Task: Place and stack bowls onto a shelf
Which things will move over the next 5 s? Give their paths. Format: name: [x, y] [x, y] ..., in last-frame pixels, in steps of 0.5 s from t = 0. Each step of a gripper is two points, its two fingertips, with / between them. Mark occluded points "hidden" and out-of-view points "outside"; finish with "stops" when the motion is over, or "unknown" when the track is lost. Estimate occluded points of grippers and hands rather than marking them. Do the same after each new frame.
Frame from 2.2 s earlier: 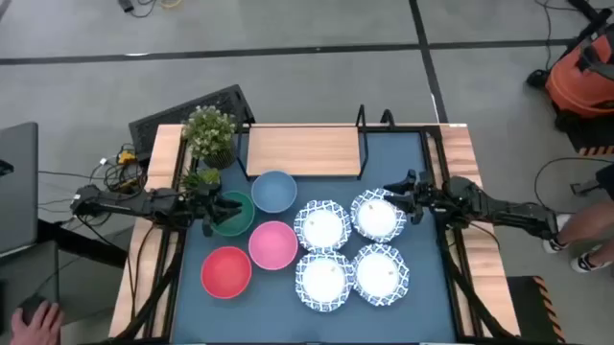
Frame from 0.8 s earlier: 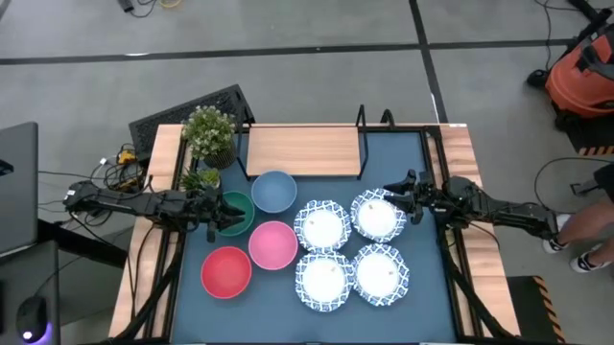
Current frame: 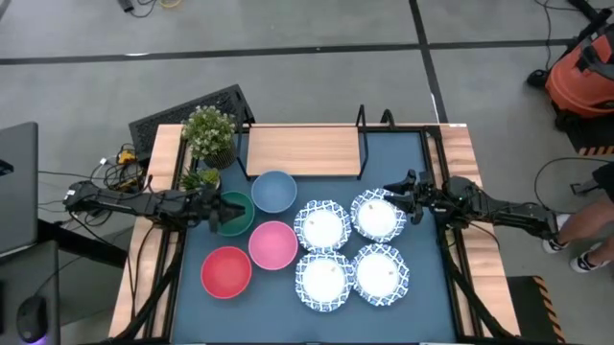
blue patterned white plate: [378, 216] [378, 216] [378, 216] [378, 216] [378, 216] [378, 216] [378, 216] [377, 216] [373, 205] [359, 178] [325, 130]
robot's left gripper: [245, 208]/[245, 211] [228, 181]/[222, 186] [205, 147]/[195, 156] [214, 137]/[206, 146] [214, 143]/[206, 150] [217, 153]/[211, 158] [219, 156]/[215, 161] stops
robot's right gripper: [383, 197]/[383, 187] [383, 197]/[383, 187] [386, 193]/[384, 184] [394, 172]/[391, 169] [402, 161]/[404, 154] [397, 178]/[408, 172] [389, 200]/[399, 194] [391, 204]/[398, 200] [398, 198]/[398, 198] [380, 162]/[380, 162] [334, 107]/[334, 107]

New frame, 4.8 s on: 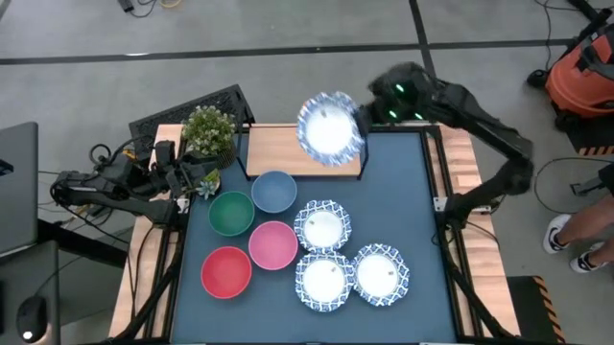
blue patterned white plate: [330, 128] [318, 133] [336, 141] [336, 143] stops
blue patterned white plate: [380, 274] [380, 274] [380, 274] [380, 274] [380, 274] [380, 274] [380, 274] [380, 274] [380, 269] [383, 242] [367, 196]
robot's right gripper: [351, 114]/[351, 114] [332, 119]/[332, 118] [346, 122]/[346, 122] [343, 126]/[346, 122] [347, 124]/[355, 115] [379, 184]/[387, 174] [392, 237]/[402, 230] [394, 256]/[404, 248] [398, 260]/[400, 258] [412, 239]/[412, 238] [388, 176]/[389, 176]

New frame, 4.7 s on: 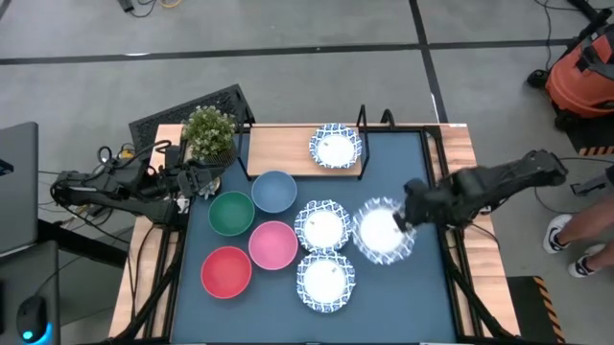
blue patterned white plate: [384, 231] [356, 172] [331, 118] [329, 127] [332, 134] [335, 141] stops
robot's right gripper: [404, 219]/[404, 219] [379, 141]/[379, 141] [347, 101]/[347, 101] [340, 118]/[340, 118] [344, 122]/[345, 120] [345, 119]/[348, 111] [345, 130]/[354, 121] [369, 175]/[381, 167] [343, 217]/[353, 213] [341, 232]/[351, 228] [348, 224]/[349, 224]

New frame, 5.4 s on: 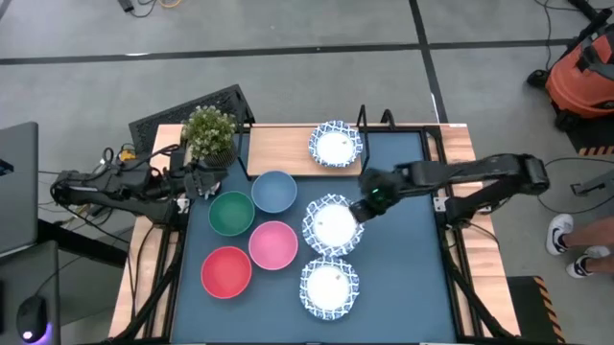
blue patterned white plate: [333, 225] [336, 145] [332, 111] [329, 124] [334, 132] [336, 135] [337, 137] [336, 141] stops
robot's right gripper: [356, 216]/[356, 216] [363, 143]/[363, 143] [357, 99]/[357, 99] [347, 110]/[347, 110] [353, 117]/[353, 117] [355, 121]/[355, 121] [354, 122]/[355, 121] [352, 121]/[355, 116] [335, 141]/[337, 135] [325, 209]/[322, 200] [327, 234]/[323, 224]

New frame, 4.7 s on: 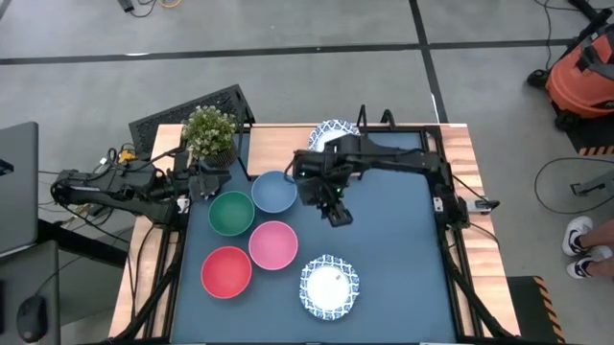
blue patterned white plate: [329, 287] [329, 287] [329, 287] [329, 287] [328, 288] [330, 288] [335, 266] [336, 219] [337, 171] [338, 142] [338, 141]
robot's left gripper: [229, 173]/[231, 177] [231, 181]/[232, 185] [231, 183]/[232, 188] [231, 183]/[232, 188] [230, 183]/[232, 189] [230, 184]/[232, 189] [230, 183]/[232, 189] [229, 178]/[232, 183] [227, 174]/[231, 177] stops
robot's right gripper: [324, 219]/[320, 209] [324, 244]/[320, 235] [319, 261]/[316, 251] [316, 265]/[314, 256] [319, 267]/[316, 258] [320, 260]/[320, 260] [333, 236]/[333, 236] [340, 136]/[340, 136] [343, 112]/[343, 112] [346, 122]/[346, 121] [345, 116]/[348, 107]

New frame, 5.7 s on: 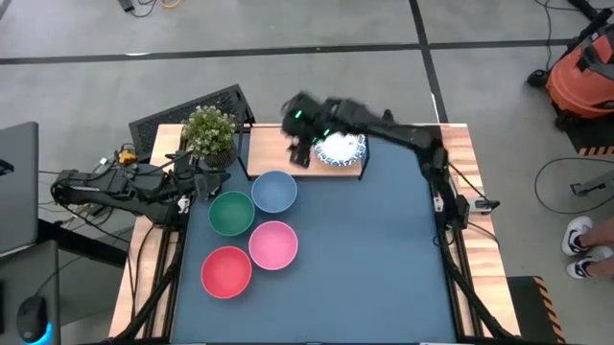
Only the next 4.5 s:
blue bowl: [274, 192] [274, 192] [273, 193] [281, 195] [279, 184] [275, 161] [277, 151] [281, 146] [284, 142] [286, 140]
robot's right gripper: [289, 148]/[292, 135] [282, 177]/[285, 166] [283, 181]/[285, 174] [286, 174]/[286, 174] [287, 164]/[287, 164] [284, 139]/[284, 139] [293, 131]/[293, 131] [292, 129]/[292, 129] [293, 130]/[295, 128] [290, 123]/[293, 119]

